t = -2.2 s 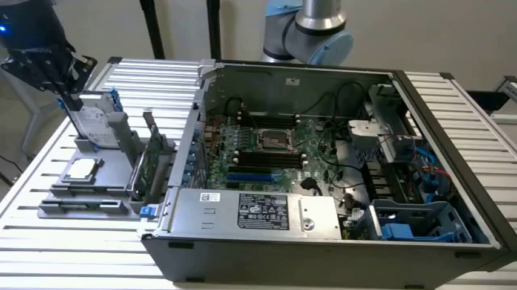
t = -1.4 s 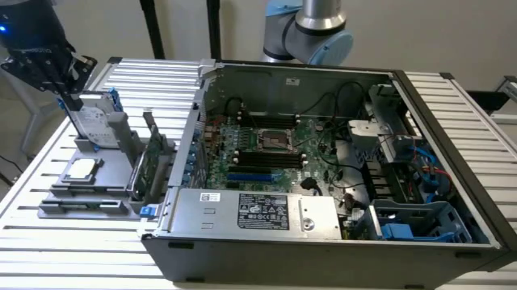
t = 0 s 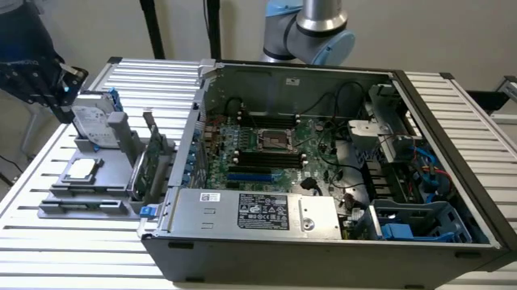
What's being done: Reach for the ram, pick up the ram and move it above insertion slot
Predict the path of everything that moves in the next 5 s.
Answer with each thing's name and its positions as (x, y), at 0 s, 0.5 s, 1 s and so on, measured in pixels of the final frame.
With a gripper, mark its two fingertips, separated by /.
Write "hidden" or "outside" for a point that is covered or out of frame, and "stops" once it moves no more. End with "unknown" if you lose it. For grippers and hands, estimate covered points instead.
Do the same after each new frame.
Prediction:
gripper: (71, 120)/(70, 120) (64, 130)/(63, 130) (57, 139)/(57, 139) (51, 144)/(51, 144) stops

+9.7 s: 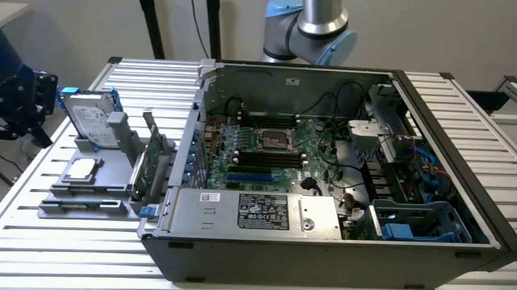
gripper: (48, 145)/(47, 145) (48, 145)/(48, 146) (49, 145)/(49, 146) (50, 146)/(49, 146) (50, 146)/(50, 146) (51, 145)/(50, 147) (54, 140)/(46, 154) (57, 142)/(45, 162) (59, 147)/(47, 167) (62, 152)/(49, 172) (65, 156)/(52, 177)

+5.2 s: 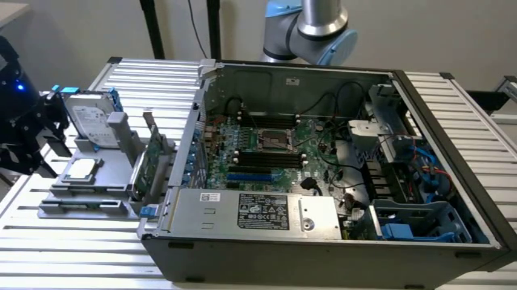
gripper: (67, 158)/(54, 178) (70, 162)/(57, 182) (72, 165)/(60, 186) (75, 169)/(63, 189) (77, 173)/(66, 193) (79, 176)/(68, 196) (81, 180)/(70, 200) (83, 184)/(72, 204) (85, 188)/(74, 208) (86, 191)/(76, 211) (88, 194)/(78, 214)

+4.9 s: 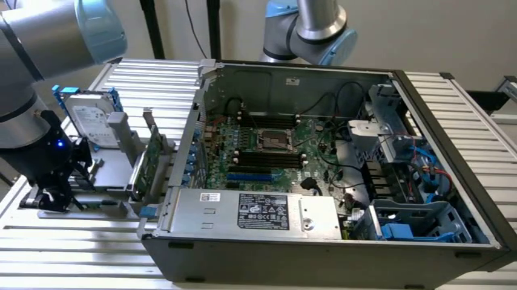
green RAM stick: (81, 205) (81, 205) (81, 205) (81, 205) (81, 205) (80, 205) (80, 204) (79, 203) (74, 198) (69, 192) (64, 186)
gripper: (87, 194)/(78, 214) (89, 196)/(79, 216) (88, 197)/(80, 217) (89, 198)/(81, 218) (89, 200)/(82, 218) (87, 205)/(84, 213) (86, 208)/(85, 210) (85, 207)/(84, 209) (82, 203)/(81, 205) (77, 196)/(77, 198) (74, 189)/(73, 190)

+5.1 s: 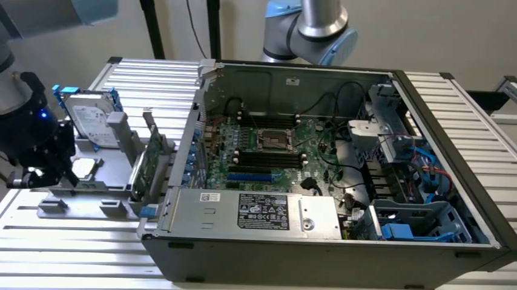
green RAM stick: (63, 184) (64, 176) (64, 167) (65, 157) (65, 146) (65, 135) (74, 124) (84, 117) (96, 114) (108, 111) (120, 107)
gripper: (73, 187)/(72, 189) (74, 178)/(73, 180) (76, 168)/(75, 170) (78, 157)/(77, 159) (81, 146)/(81, 148) (86, 134)/(85, 136) (96, 123)/(95, 124) (108, 113)/(107, 115) (121, 109)/(120, 110) (134, 106)/(133, 108) (146, 104)/(146, 106)

